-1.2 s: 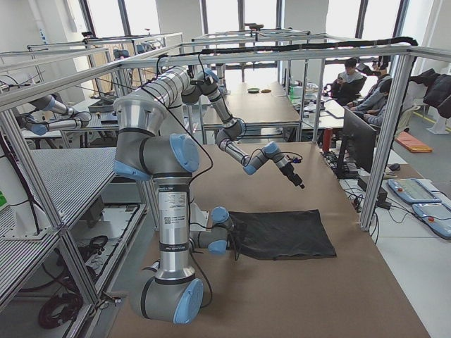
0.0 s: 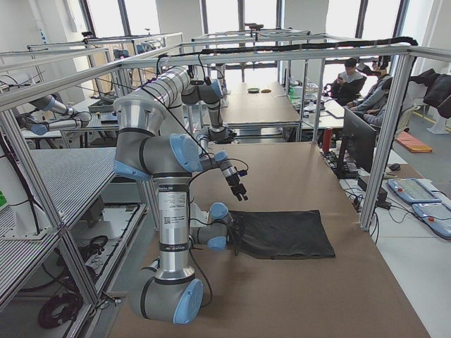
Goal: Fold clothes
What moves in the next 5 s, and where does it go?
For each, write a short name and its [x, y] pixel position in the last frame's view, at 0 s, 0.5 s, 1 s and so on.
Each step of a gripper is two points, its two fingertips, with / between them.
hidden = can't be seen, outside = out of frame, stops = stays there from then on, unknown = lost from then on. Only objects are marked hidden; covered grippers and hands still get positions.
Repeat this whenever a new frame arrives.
black garment: [280, 234] [280, 234] [280, 234] [280, 234] [274, 234] [267, 233] [262, 232] [268, 233] [273, 234] [277, 235] [279, 235]
left gripper: [235, 247]/[237, 246] [235, 247]/[237, 246] [235, 247]/[237, 245] [235, 246]/[236, 244] [229, 240]/[231, 239] [224, 235]/[226, 233] [220, 229]/[221, 228] [235, 227]/[237, 225] [249, 228]/[251, 227] [262, 233]/[264, 232] [266, 235]/[269, 233]
right gripper: [240, 201]/[247, 199] [235, 203]/[241, 202] [230, 206]/[236, 205] [226, 208]/[230, 206] [225, 202]/[228, 201] [223, 196]/[226, 195] [223, 191]/[225, 190] [245, 188]/[247, 187] [263, 189]/[265, 188] [277, 193]/[279, 192] [282, 195]/[285, 194]

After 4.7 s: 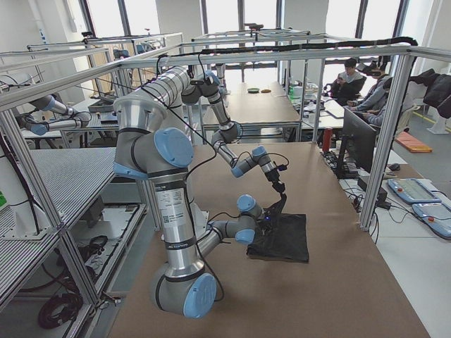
left gripper: [266, 234]/[268, 233] [266, 235]/[269, 233] [266, 235]/[271, 233] [266, 235]/[271, 232] [264, 233]/[270, 231] [263, 231]/[268, 230] [268, 234]/[274, 232] [287, 243]/[292, 241] [305, 254]/[310, 252] [322, 268]/[327, 264] [331, 275]/[337, 271]
right gripper: [282, 194]/[284, 194] [282, 196]/[286, 195] [282, 197]/[288, 196] [284, 196]/[290, 195] [287, 191]/[293, 190] [289, 187]/[296, 185] [287, 185]/[295, 184] [287, 185]/[294, 184] [288, 183]/[295, 182] [292, 177]/[296, 176] [295, 174]/[297, 173]

